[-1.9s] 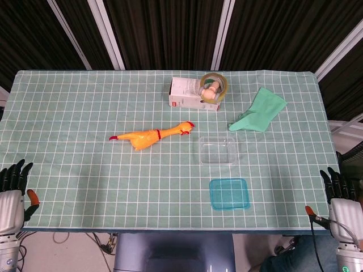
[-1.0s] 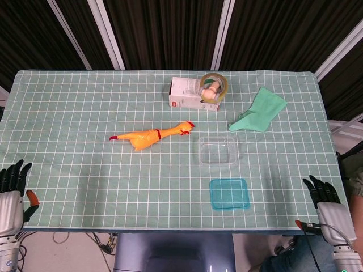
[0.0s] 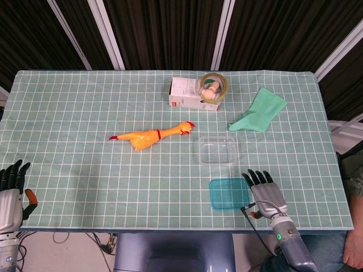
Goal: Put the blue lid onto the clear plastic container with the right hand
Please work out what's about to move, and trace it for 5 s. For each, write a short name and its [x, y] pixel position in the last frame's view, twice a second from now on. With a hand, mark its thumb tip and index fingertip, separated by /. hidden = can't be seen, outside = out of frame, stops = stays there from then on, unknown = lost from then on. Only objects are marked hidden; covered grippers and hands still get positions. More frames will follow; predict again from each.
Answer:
blue plastic lid: [230, 194] [230, 194] [230, 194] [230, 194] [230, 194] [230, 194] [230, 194] [230, 194] [230, 193] [233, 191] [242, 185]
right robot hand: [251, 214]/[242, 173] [238, 210]/[229, 172] [234, 211]/[225, 173] [230, 212]/[220, 174] [228, 212]/[219, 175] [227, 212]/[218, 175] [226, 212]/[217, 175] [226, 211]/[217, 174] [225, 210]/[217, 173] [227, 209]/[219, 170] [234, 204]/[228, 162]

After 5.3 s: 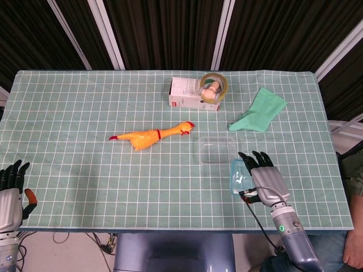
blue plastic lid: [252, 177] [253, 157] [246, 142] [234, 146] [220, 149] stops
left robot hand: [27, 189]/[29, 163] [23, 187]/[24, 161] [19, 186]/[20, 159] [18, 185]/[18, 159] stops
right robot hand: [244, 198]/[239, 152] [246, 177]/[239, 132] [237, 160]/[230, 119] [225, 163]/[217, 125] [217, 166]/[207, 129] [214, 165]/[205, 128] [214, 165]/[204, 130] [213, 165]/[203, 129] [214, 164]/[205, 128] [215, 165]/[206, 129] [220, 161]/[212, 126]

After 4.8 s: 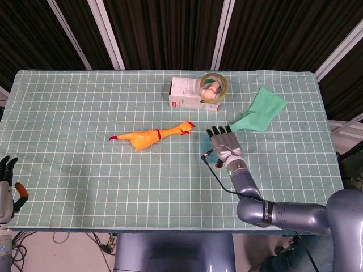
right robot hand: [216, 165]/[206, 130] [226, 154]/[220, 120] [236, 134]/[234, 122] [235, 132]/[236, 129] [236, 134]/[237, 131] [232, 136]/[233, 133] [230, 139]/[231, 136] [229, 139]/[229, 136] [224, 143]/[225, 139] [213, 159]/[213, 155] [208, 162]/[208, 159]

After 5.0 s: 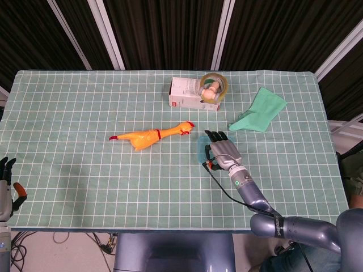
left robot hand: [14, 183]/[15, 158] [14, 182]/[15, 158] [14, 182]/[15, 158] [13, 182]/[14, 158] [10, 183]/[10, 159] [9, 183]/[9, 159] [8, 183]/[8, 159] [8, 183]/[8, 159] [7, 182]/[7, 159] [8, 182]/[7, 158] [11, 182]/[12, 156]
right robot hand: [208, 162]/[208, 159] [206, 165]/[205, 162] [214, 150]/[214, 146] [215, 139]/[216, 136] [208, 140]/[209, 136] [204, 140]/[205, 136] [203, 141]/[203, 137] [202, 141]/[203, 138] [205, 141]/[204, 136] [218, 142]/[215, 127] [253, 151]/[256, 116]

